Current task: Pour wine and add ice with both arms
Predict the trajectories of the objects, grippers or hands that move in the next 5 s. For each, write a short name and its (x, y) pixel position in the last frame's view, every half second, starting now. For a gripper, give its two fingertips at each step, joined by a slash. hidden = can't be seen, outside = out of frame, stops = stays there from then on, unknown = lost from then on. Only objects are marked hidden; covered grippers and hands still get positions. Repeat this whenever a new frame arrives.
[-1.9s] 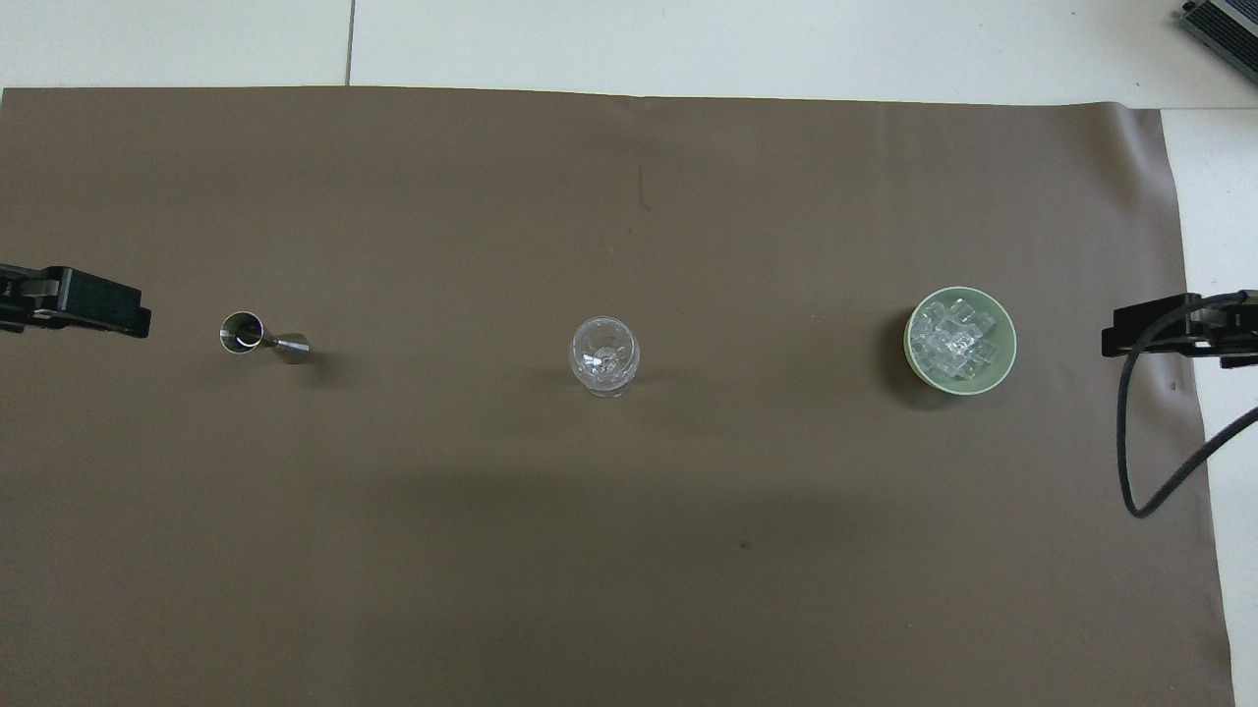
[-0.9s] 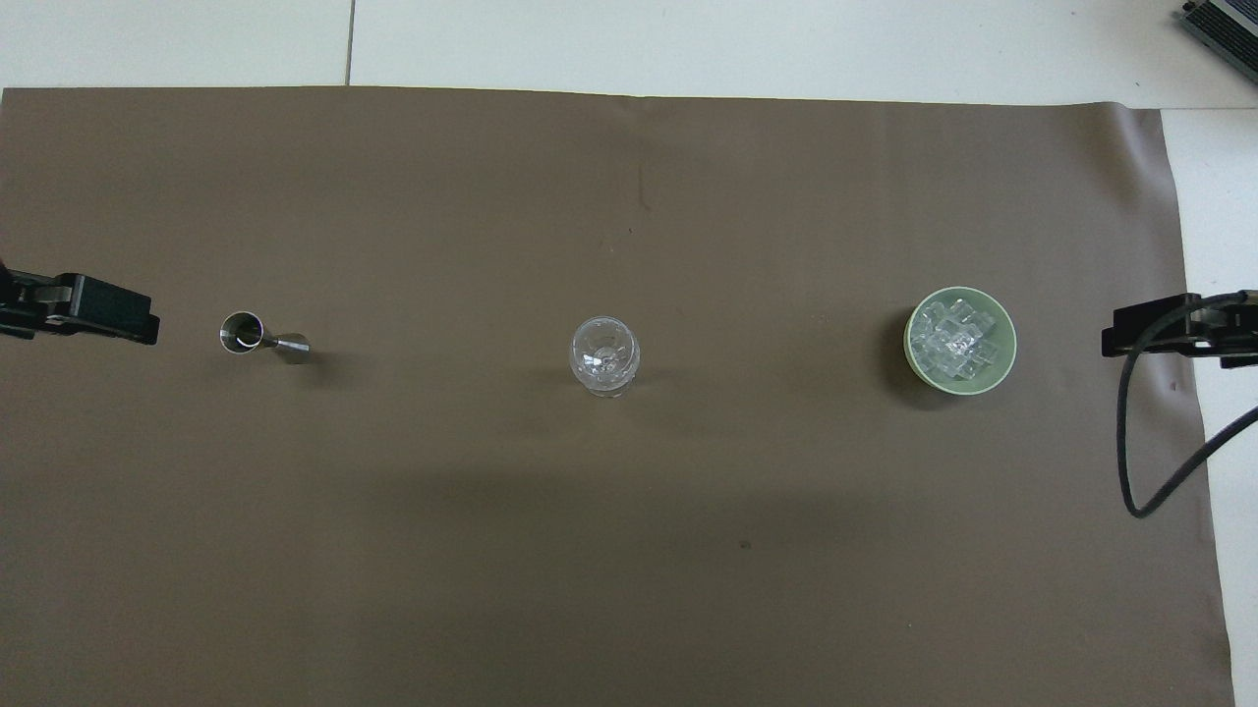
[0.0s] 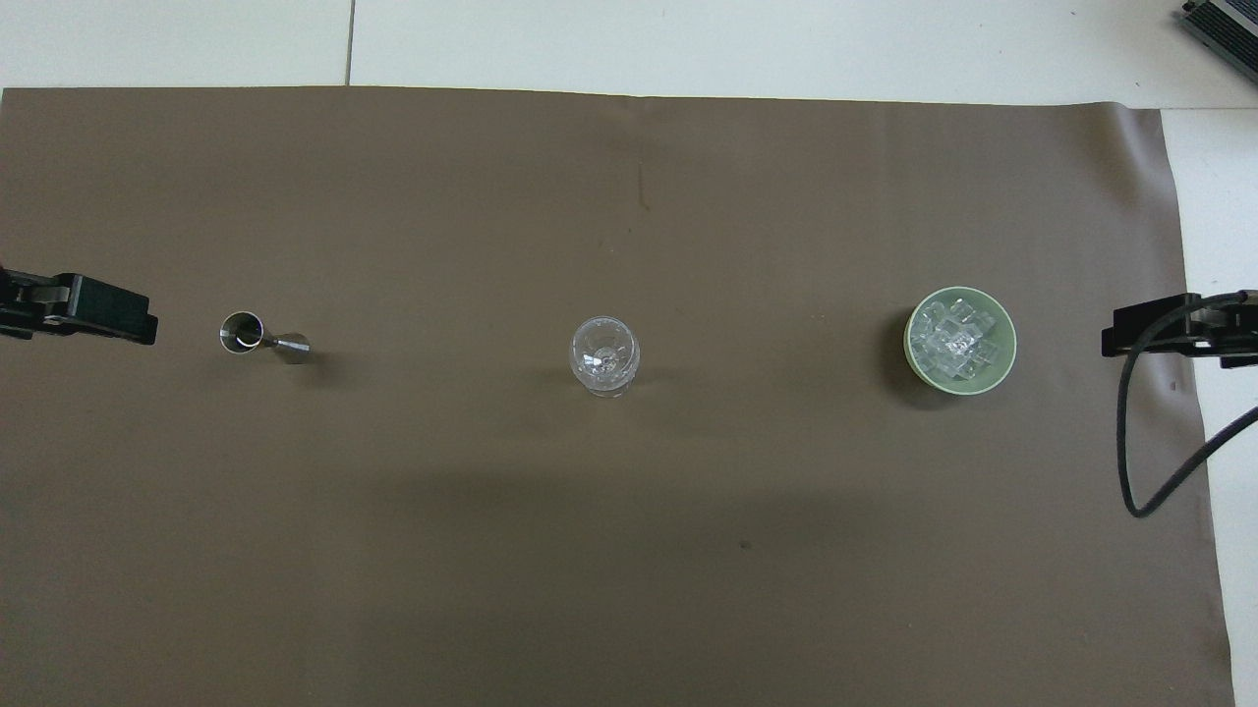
robot's left gripper: (142, 328)/(27, 325) (144, 328)/(28, 325) (147, 331)/(32, 327) (146, 321)/(32, 318) (149, 316)/(35, 312) (154, 325)/(41, 322) (144, 306)/(29, 303) (133, 299)/(17, 296) (137, 301)/(21, 298) (155, 315)/(41, 310) (170, 325)/(57, 318)

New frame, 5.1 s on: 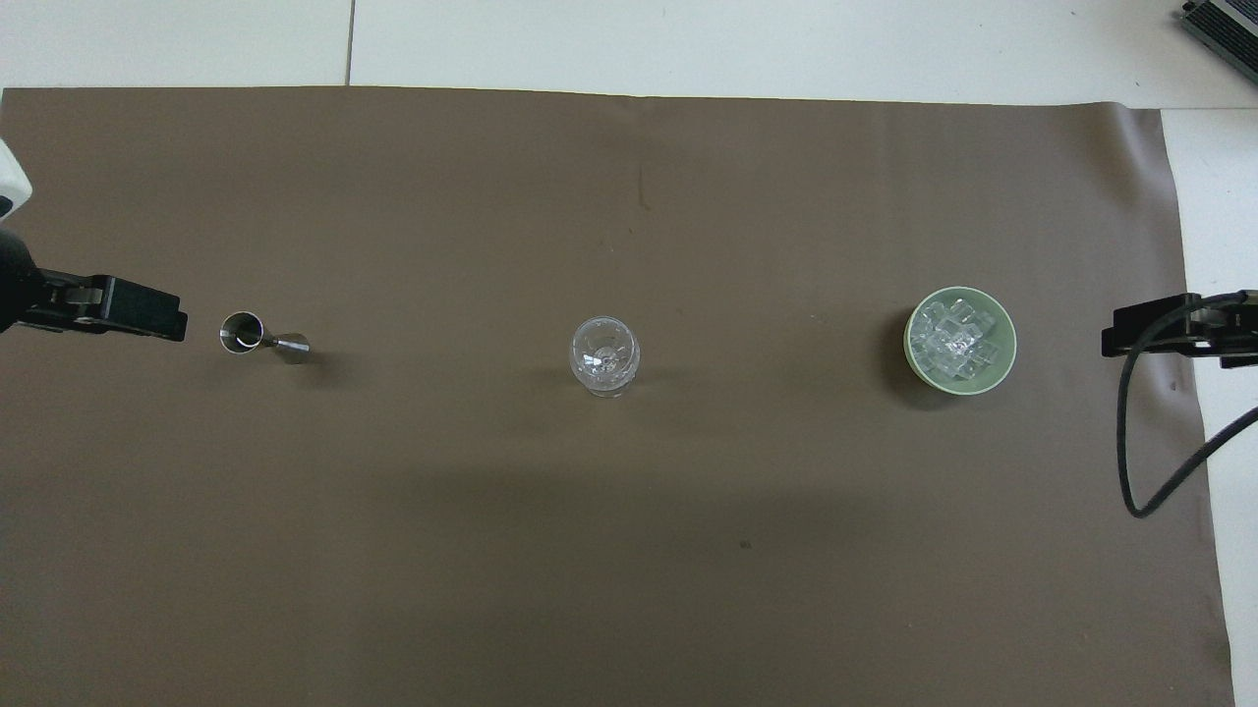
robot's left gripper: (169, 325)/(55, 318) (166, 317)/(52, 312) (170, 271)/(59, 266) (203, 209)/(101, 206) (228, 181)/(133, 180) (230, 194)/(140, 196) (224, 202)/(135, 204) (189, 206)/(103, 216) (164, 254)/(88, 276) (184, 281)/(127, 327) (198, 287)/(166, 356)

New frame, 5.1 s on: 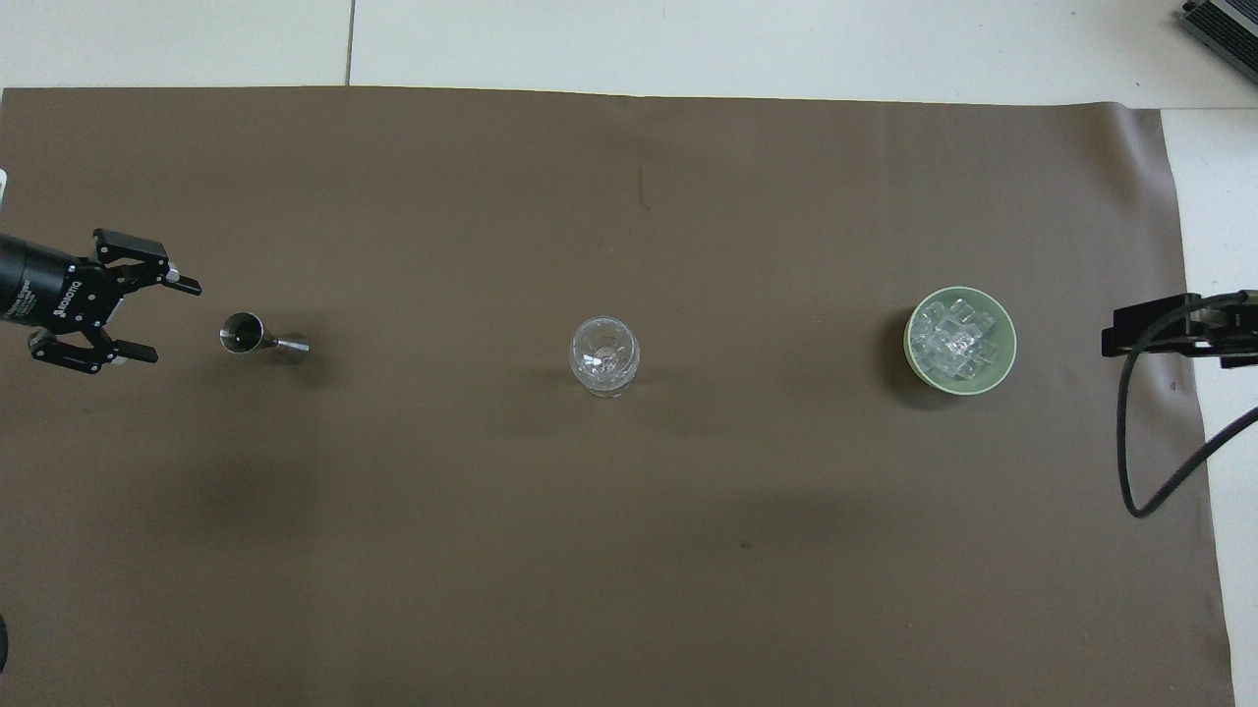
robot's left gripper: (198, 285)/(171, 356) (191, 295)/(183, 370) (199, 306)/(204, 378) (223, 311)/(236, 376) (239, 310)/(253, 375) (251, 316)/(265, 384) (262, 314)/(276, 379) (271, 312)/(284, 373) (280, 325)/(286, 354) (278, 332)/(281, 347) (269, 319)/(273, 335)

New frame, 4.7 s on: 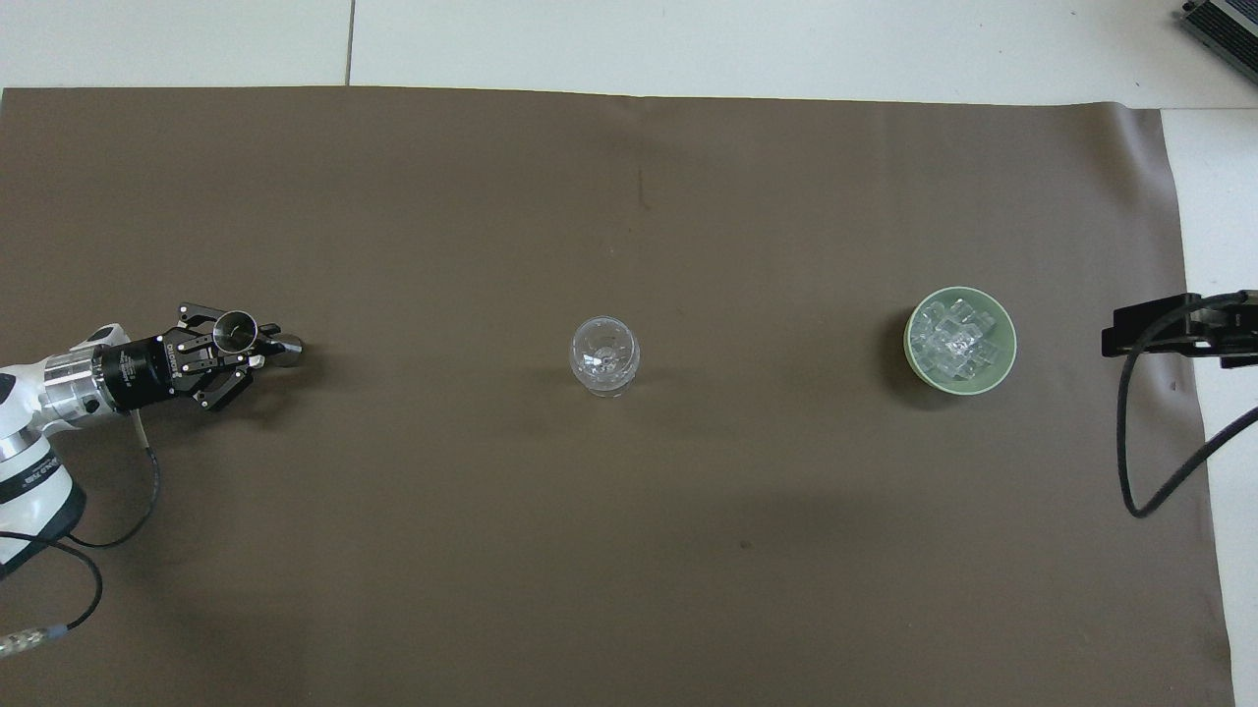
steel jigger: (258, 340) (242, 316) (261, 301) (290, 285) (380, 263) (422, 266) (522, 277) (552, 292) (547, 309) stops
robot's left gripper: (275, 327)/(279, 343) (262, 304)/(266, 321) (297, 280)/(299, 299) (355, 255)/(358, 275) (404, 256)/(407, 276) (474, 259)/(476, 280) (530, 263)/(533, 284) (561, 280)/(563, 301) (560, 295)/(559, 315) (563, 289)/(561, 309) (554, 287)/(550, 306)

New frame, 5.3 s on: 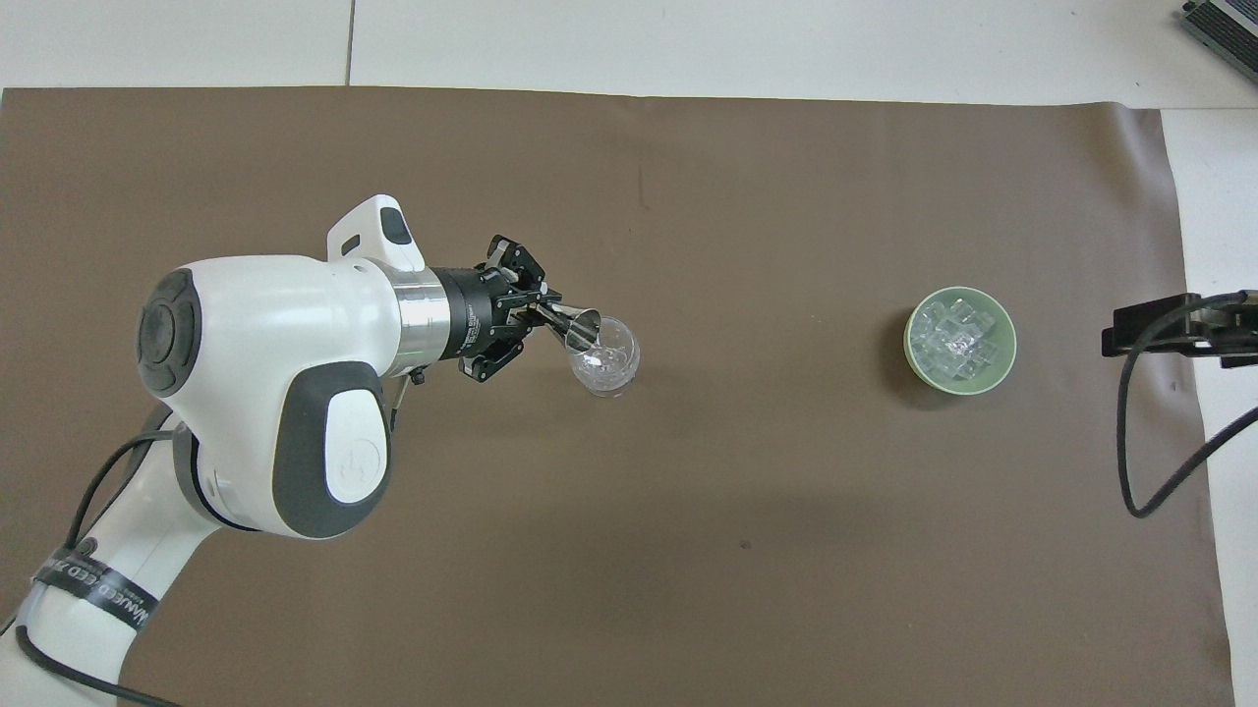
steel jigger: (544, 308) (544, 308) (548, 308) (554, 304) (556, 301) (560, 297) (560, 295) (561, 289) (555, 272) (543, 264) (500, 243)
robot's left gripper: (553, 291)/(548, 309) (548, 293)/(541, 310) (554, 293)/(545, 310) (558, 281)/(548, 297) (556, 275)/(544, 289) (560, 274)/(547, 287) (562, 270)/(549, 283) (565, 263)/(552, 277) (559, 253)/(549, 268) (533, 234)/(530, 254) (476, 213)/(479, 232)

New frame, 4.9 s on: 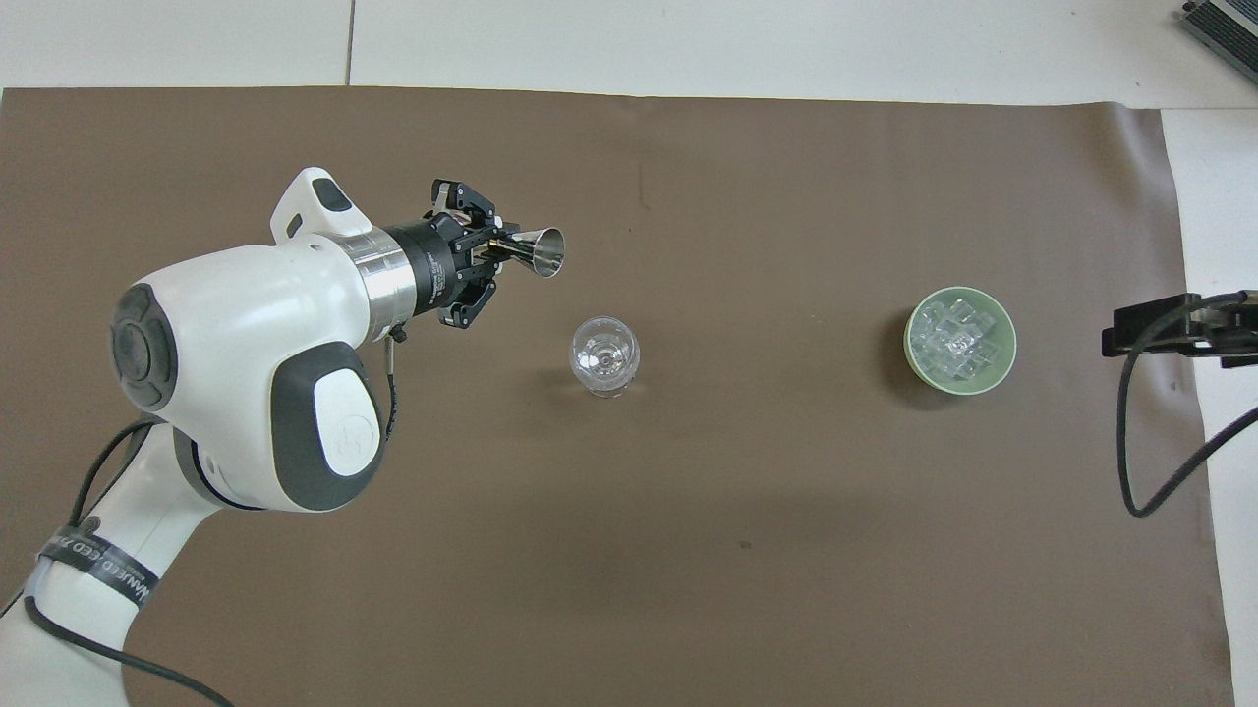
steel jigger: (513, 247) (458, 230) (382, 221) (352, 231) (312, 253) (287, 278) (259, 295) (246, 302) (228, 320) (258, 324) (270, 334)
robot's left gripper: (489, 215)/(491, 235) (426, 214)/(432, 232) (370, 222)/(379, 238) (345, 236)/(354, 252) (314, 258)/(321, 274) (292, 278)/(297, 294) (267, 291)/(272, 308) (253, 295)/(259, 312) (250, 309)/(256, 325) (281, 308)/(288, 323) (287, 321)/(294, 336)

